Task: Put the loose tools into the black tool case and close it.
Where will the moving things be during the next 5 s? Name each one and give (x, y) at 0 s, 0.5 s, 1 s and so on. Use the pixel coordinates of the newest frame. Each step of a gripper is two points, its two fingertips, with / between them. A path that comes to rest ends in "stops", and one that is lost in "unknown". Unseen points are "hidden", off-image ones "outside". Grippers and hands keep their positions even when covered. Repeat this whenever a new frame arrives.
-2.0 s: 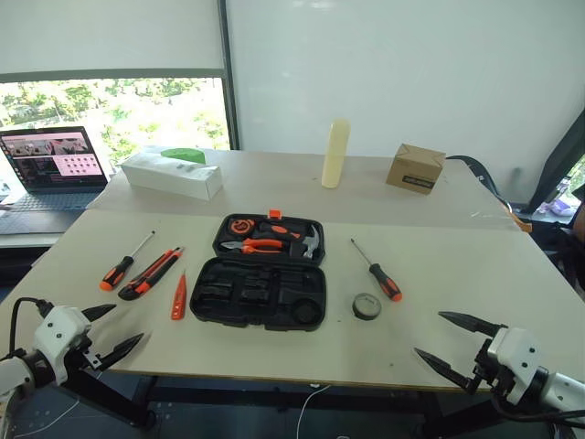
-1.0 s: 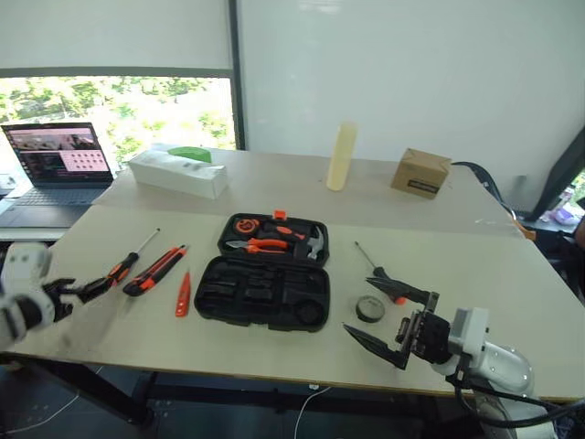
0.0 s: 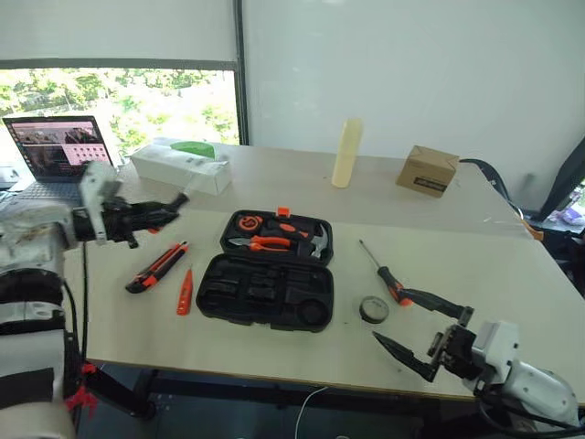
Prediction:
black and orange screwdriver: (168, 210) (255, 262) (257, 266) (256, 267) (258, 267) (261, 272) (257, 270) (255, 269) (256, 268) (247, 270) (254, 268)
black and orange screwdriver: (388, 278) (383, 276) (388, 277) (385, 276) (386, 276) (388, 279) (382, 276) (384, 275) (392, 271) (296, 234) (289, 276)
orange voltage tester pen: (186, 293) (181, 295) (186, 292) (184, 294) (186, 293) (192, 294) (186, 295) (184, 295) (184, 295) (173, 300) (181, 295)
orange and black utility knife: (157, 268) (152, 272) hidden (156, 269) hidden hidden hidden (156, 271) (156, 270) (144, 275) (154, 271)
roll of black tape: (374, 310) (369, 307) (373, 308) (371, 307) (373, 307) (374, 309) (369, 306) (369, 306) (373, 306) (363, 302) (369, 305)
left gripper: (177, 206)/(179, 215) (256, 259)/(255, 264) (255, 262)/(254, 267) (262, 253)/(260, 257) (265, 263)/(262, 267) (271, 269)/(269, 273) (216, 279)/(220, 303) (196, 285)/(203, 322) (215, 281)/(221, 320) (196, 283)/(207, 316) (186, 293)/(202, 326)
right gripper: (399, 291)/(372, 331) (406, 289)/(378, 331) (405, 291)/(376, 332) (400, 294)/(371, 335) (396, 294)/(367, 336) (405, 298)/(376, 338) (428, 280)/(396, 307) (422, 261)/(394, 277) (400, 268)/(390, 278) (309, 237)/(310, 246) (298, 272)/(298, 281)

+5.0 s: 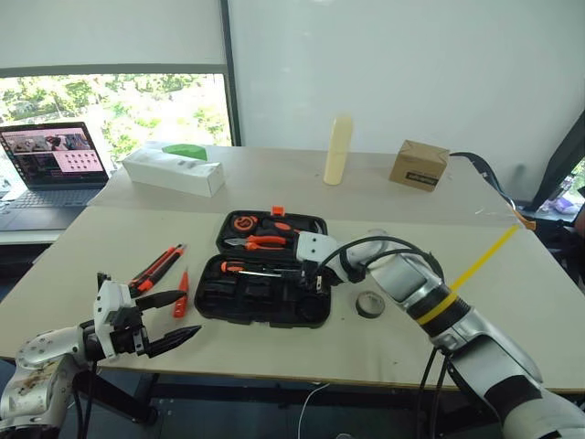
orange voltage tester pen: (181, 295) (182, 294) (176, 297) (179, 296) (179, 296) (179, 296) (176, 299) (178, 294) (192, 250) (248, 283) (241, 284)
left gripper: (186, 293)/(202, 326) (186, 293)/(202, 326) (185, 294)/(200, 327) (155, 305)/(177, 331) (121, 317)/(149, 334) (86, 329)/(121, 338) (181, 296)/(186, 300) (185, 292)/(185, 311) (191, 243)/(198, 251) (246, 273)/(244, 284) (235, 274)/(238, 285)
right gripper: (298, 272)/(298, 281) (296, 274)/(297, 284) (290, 275)/(291, 284) (302, 279)/(301, 296) (328, 281)/(322, 313) (354, 284)/(344, 329) (326, 246)/(316, 297) (328, 246)/(317, 296) (346, 261)/(335, 310) (352, 267)/(338, 316) (353, 268)/(338, 317)

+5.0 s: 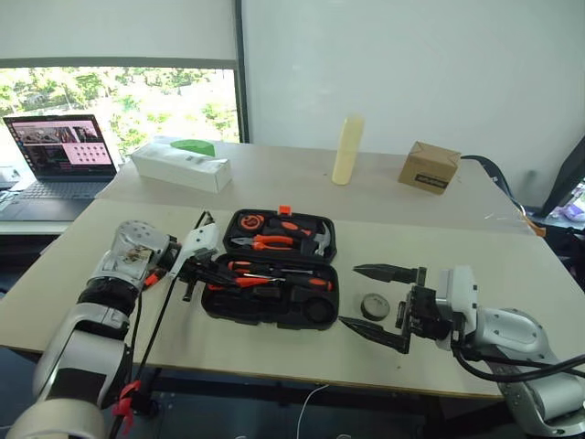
orange and black utility knife: (158, 266) hidden (156, 268) (158, 266) (158, 266) (158, 266) (160, 266) (158, 267) (152, 270) (149, 272) (146, 270)
left gripper: (235, 274)/(238, 285) (244, 273)/(242, 283) (241, 276)/(240, 286) (244, 283)/(241, 288) (244, 278)/(242, 283) (246, 279)/(244, 284) (250, 276)/(249, 281) (250, 276)/(248, 281) (186, 281)/(193, 290) (100, 301)/(124, 319) (126, 279)/(144, 291)
right gripper: (353, 268)/(338, 317) (350, 267)/(335, 316) (347, 268)/(332, 317) (346, 265)/(330, 314) (344, 267)/(327, 313) (340, 269)/(324, 316) (339, 270)/(324, 317) (339, 271)/(324, 317) (342, 274)/(327, 320) (346, 273)/(329, 319) (341, 270)/(324, 316)

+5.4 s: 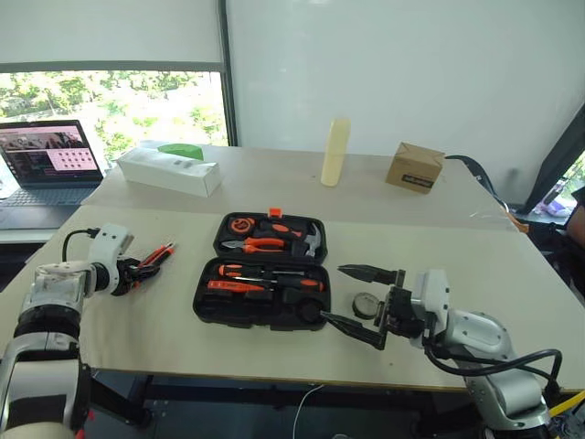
orange and black utility knife: (144, 269) (201, 275) (242, 293) (254, 301) (252, 305) (253, 308) stops
left gripper: (146, 262)/(160, 269) (200, 268)/(205, 285) (242, 285)/(242, 306) (253, 291)/(252, 314) (254, 292)/(252, 302) (255, 296)/(252, 300) (258, 299)/(255, 303) (262, 302)/(260, 307) (263, 305)/(260, 310) (250, 314)/(249, 323) (207, 307)/(208, 334)
right gripper: (337, 268)/(320, 313) (349, 273)/(332, 316) (349, 273)/(332, 317) (346, 274)/(328, 317) (346, 272)/(327, 314) (345, 271)/(327, 313) (346, 273)/(327, 314) (350, 276)/(331, 316) (351, 276)/(332, 316) (362, 286)/(344, 327) (414, 327)/(395, 368)

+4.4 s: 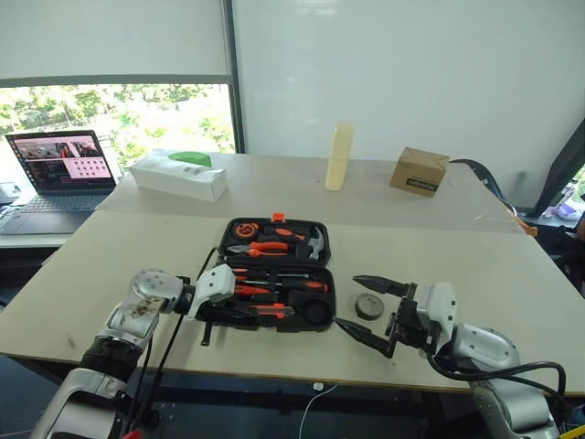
roll of black tape: (369, 306) (369, 306) (369, 305) (367, 307) (340, 305) (316, 305) (307, 283) (289, 272) (287, 273) (288, 274) (298, 293)
left gripper: (259, 316)/(257, 321) (215, 308)/(216, 332) (197, 299)/(199, 339) (212, 301)/(211, 346) (221, 306)/(219, 352) (222, 309)/(221, 356) (203, 294)/(210, 333) (194, 279)/(203, 316) (203, 285)/(211, 322) (206, 288)/(214, 325) (209, 290)/(215, 327)
right gripper: (352, 278)/(334, 318) (403, 319)/(385, 360) (401, 313)/(388, 353) (370, 304)/(363, 325) (335, 308)/(330, 318) (310, 306)/(307, 321) (325, 292)/(326, 324) (320, 274)/(317, 314) (295, 271)/(290, 302) (288, 276)/(285, 288) (301, 294)/(297, 305)

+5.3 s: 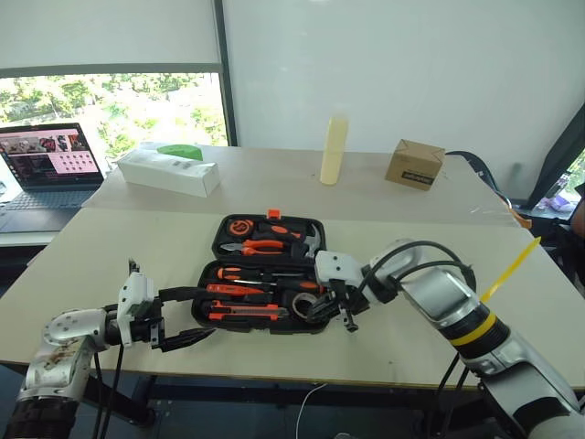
black and orange screwdriver: (250, 273) (254, 273) (258, 273) (251, 273) (263, 281) (267, 285) (268, 287) (267, 288) (265, 289) hidden hidden
black and orange screwdriver: (286, 284) (289, 285) (292, 285) (287, 285) (302, 295) (306, 298) (308, 299) (307, 300) (305, 301) hidden hidden
orange voltage tester pen: (236, 290) (239, 290) (242, 289) (237, 290) (247, 296) (251, 301) (253, 304) (251, 305) (250, 306) hidden hidden
orange and black utility knife: (245, 311) (248, 311) (251, 310) (246, 311) (255, 319) (260, 325) (263, 328) (262, 329) (261, 330) hidden hidden
roll of black tape: (306, 306) (312, 309) (316, 314) (312, 313) (323, 327) (329, 331) (333, 331) (332, 332) (331, 333) hidden hidden
black tool case: (264, 275) (267, 275) (271, 275) (265, 275) (278, 284) (282, 288) (284, 289) (282, 290) (281, 290) (285, 305) (291, 324)
left gripper: (210, 292)/(216, 329) (196, 284)/(207, 316) (180, 273)/(197, 298) (200, 275)/(200, 281) (210, 286)/(209, 294) (207, 284)/(212, 291) (209, 277)/(215, 284) (218, 264)/(222, 270) (228, 251)/(228, 257) (223, 269)/(224, 282) (217, 291)/(219, 314)
right gripper: (311, 307)/(306, 319) (322, 299)/(319, 312) (334, 289)/(333, 304) (332, 288)/(332, 292) (346, 305)/(346, 311) (362, 300)/(359, 309) (368, 288)/(364, 299) (354, 273)/(351, 282) (339, 259)/(337, 265) (354, 270)/(350, 283) (372, 284)/(366, 306)

